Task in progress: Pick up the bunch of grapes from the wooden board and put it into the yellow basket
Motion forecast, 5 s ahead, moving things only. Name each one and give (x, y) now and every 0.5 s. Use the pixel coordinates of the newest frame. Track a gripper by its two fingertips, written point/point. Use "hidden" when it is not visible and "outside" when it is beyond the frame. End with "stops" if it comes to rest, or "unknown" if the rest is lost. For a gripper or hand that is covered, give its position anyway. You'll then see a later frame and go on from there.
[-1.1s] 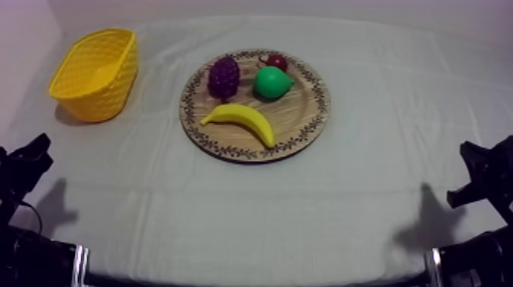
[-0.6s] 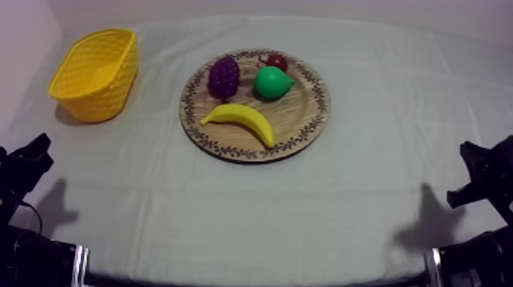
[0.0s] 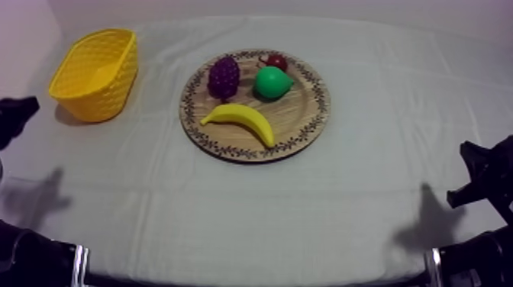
purple bunch of grapes: (224, 78) (224, 78) (224, 78) (224, 78) (224, 78) (224, 78) (224, 78) (226, 78) (227, 78) (224, 71) (208, 47)
robot's left gripper: (34, 109)/(34, 109) (69, 47)/(69, 47) (149, 37)/(149, 37) (207, 28)/(208, 28) (202, 24)/(229, 27) (194, 35)/(244, 42) (204, 60)/(249, 67) (208, 74)/(251, 81) (214, 77)/(244, 82) (211, 72)/(241, 76) (192, 46)/(226, 50)

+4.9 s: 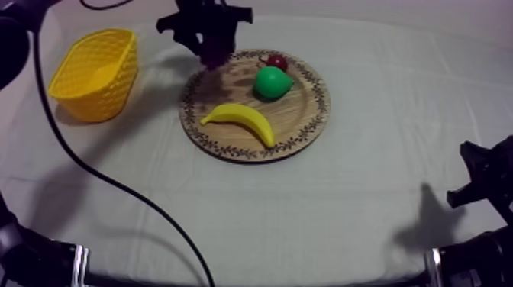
purple bunch of grapes: (217, 49) (173, 38) (129, 27) (73, 33) (72, 42) (91, 63) (112, 71) (118, 72) stops
robot's left gripper: (196, 50)/(230, 54) (174, 41)/(209, 43) (113, 32)/(145, 29) (57, 39)/(87, 31) (55, 48)/(84, 41) (76, 70)/(104, 65) (72, 72)/(114, 64) (62, 60)/(86, 53) (41, 73)/(46, 71) (33, 121)/(33, 120) (44, 152)/(44, 152)

